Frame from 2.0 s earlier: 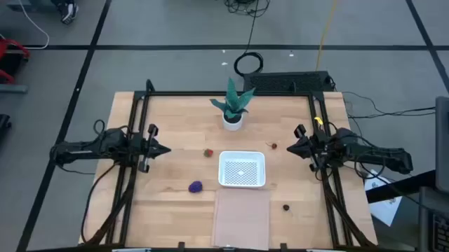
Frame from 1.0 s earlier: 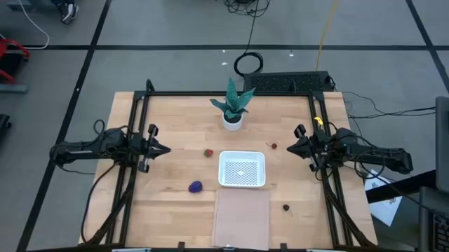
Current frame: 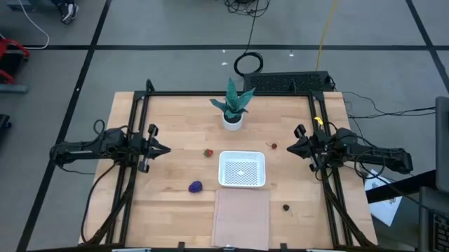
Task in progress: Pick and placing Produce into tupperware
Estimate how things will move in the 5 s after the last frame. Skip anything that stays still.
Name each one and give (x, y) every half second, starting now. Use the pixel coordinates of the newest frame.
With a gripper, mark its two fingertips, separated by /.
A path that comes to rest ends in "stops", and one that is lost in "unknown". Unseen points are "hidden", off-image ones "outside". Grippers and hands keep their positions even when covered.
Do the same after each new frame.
robot's right gripper: (287, 149)/(287, 149) (287, 149)/(287, 149) (287, 149)/(287, 149) (287, 149)/(287, 149) (287, 149)/(287, 149) (287, 149)/(287, 149) (287, 149)/(287, 149) (288, 149)/(288, 149) (284, 140)/(284, 140) (276, 134)/(276, 134) (278, 133)/(278, 133)

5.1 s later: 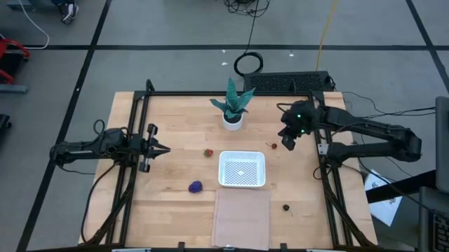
robot's right gripper: (278, 134)/(278, 134) (276, 137)/(277, 133) (278, 142)/(280, 130) (275, 147)/(277, 134) (272, 151)/(274, 138) (270, 151)/(273, 139) (270, 151)/(274, 139) (271, 150)/(274, 138) (272, 150)/(275, 140) (273, 149)/(274, 143) (273, 145)/(274, 141)

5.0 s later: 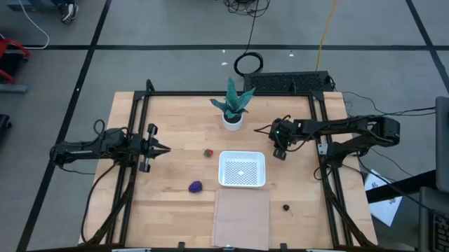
red cherry: hidden (272, 141) (269, 139) (265, 135) hidden hidden hidden hidden hidden hidden hidden
robot's right gripper: (273, 145)/(274, 141) (271, 144)/(272, 140) (266, 137)/(267, 133) (262, 134)/(263, 130) (254, 149)/(254, 145) (248, 162)/(247, 158) (249, 169)/(247, 165) stops

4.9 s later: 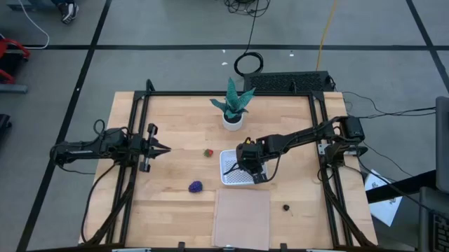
robot's right gripper: (247, 170)/(246, 166) (245, 171)/(244, 167) (244, 173)/(243, 169) (245, 173)/(244, 169) (245, 174)/(244, 167) (243, 167)/(241, 159) (242, 157)/(242, 157) (242, 155)/(242, 155) (250, 149)/(250, 149) (263, 144)/(263, 144) (271, 144)/(271, 144)

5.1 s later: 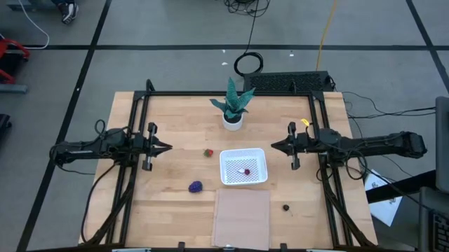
robot's left gripper: (172, 147)/(172, 148) (171, 146)/(171, 147) (171, 146)/(171, 147) (171, 144)/(171, 146) (175, 142)/(175, 142) (189, 151)/(189, 152) (193, 163)/(193, 165) (192, 173)/(193, 180) (191, 173)/(194, 189) (194, 177)/(197, 192) (195, 178)/(199, 193)

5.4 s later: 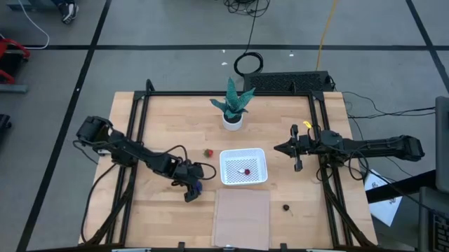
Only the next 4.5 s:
purple grape bunch: (196, 187) (196, 187) (195, 186) (192, 183) (189, 174) (186, 164) (183, 155) (184, 153) (185, 150) (197, 152)
robot's left gripper: (198, 180)/(201, 195) (198, 179)/(201, 195) (198, 182)/(200, 191) (197, 181)/(198, 189) (194, 171)/(195, 179) (191, 158)/(191, 167) (188, 149)/(188, 159) (190, 151)/(189, 161) (191, 151)/(190, 160) (201, 146)/(202, 155)

